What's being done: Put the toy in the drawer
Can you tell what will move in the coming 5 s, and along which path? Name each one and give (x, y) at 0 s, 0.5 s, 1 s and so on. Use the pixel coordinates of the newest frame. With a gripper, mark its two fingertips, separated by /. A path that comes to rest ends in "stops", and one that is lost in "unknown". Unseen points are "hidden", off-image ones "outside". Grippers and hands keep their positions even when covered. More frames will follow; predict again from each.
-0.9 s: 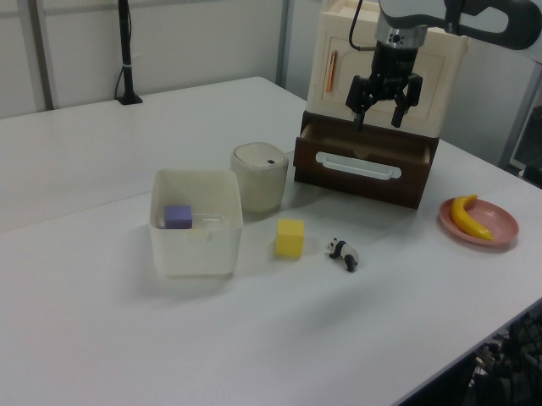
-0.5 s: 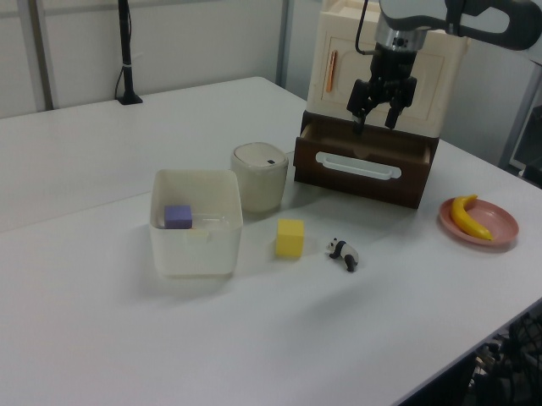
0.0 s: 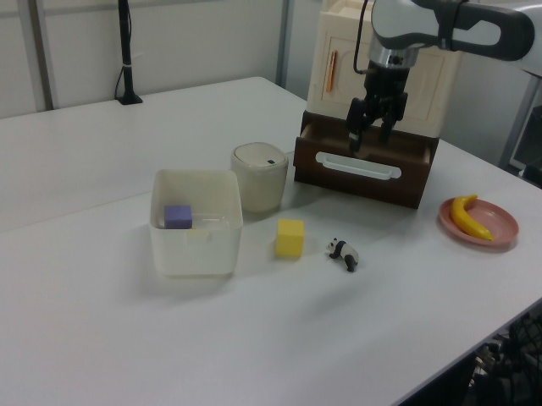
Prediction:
black and white toy panda: (344, 254) (344, 254) (344, 254) (344, 254) (347, 253) (344, 235) (329, 184) (333, 146) (360, 128) (373, 128) (374, 138)
gripper: (382, 142)/(355, 150) (370, 169)/(341, 177) (368, 209)/(339, 219) (365, 240)/(338, 253) (358, 252)/(342, 261) (353, 247)/(342, 253) (334, 183)/(321, 187) (336, 145)/(322, 146) (370, 128)/(356, 128) (383, 130)/(370, 131) (391, 129)/(365, 131)

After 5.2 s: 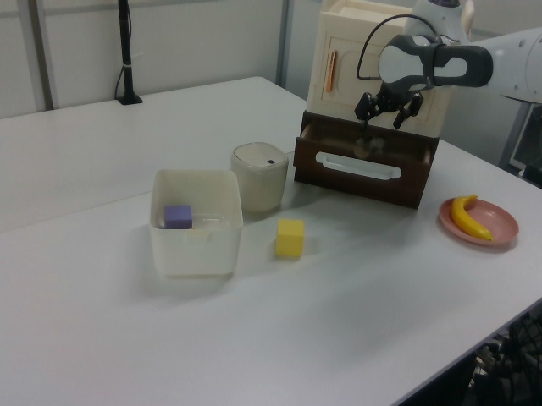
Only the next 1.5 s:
gripper: (395, 127)/(363, 129) (389, 137)/(357, 140) (360, 135)/(325, 139) (378, 138)/(342, 145)

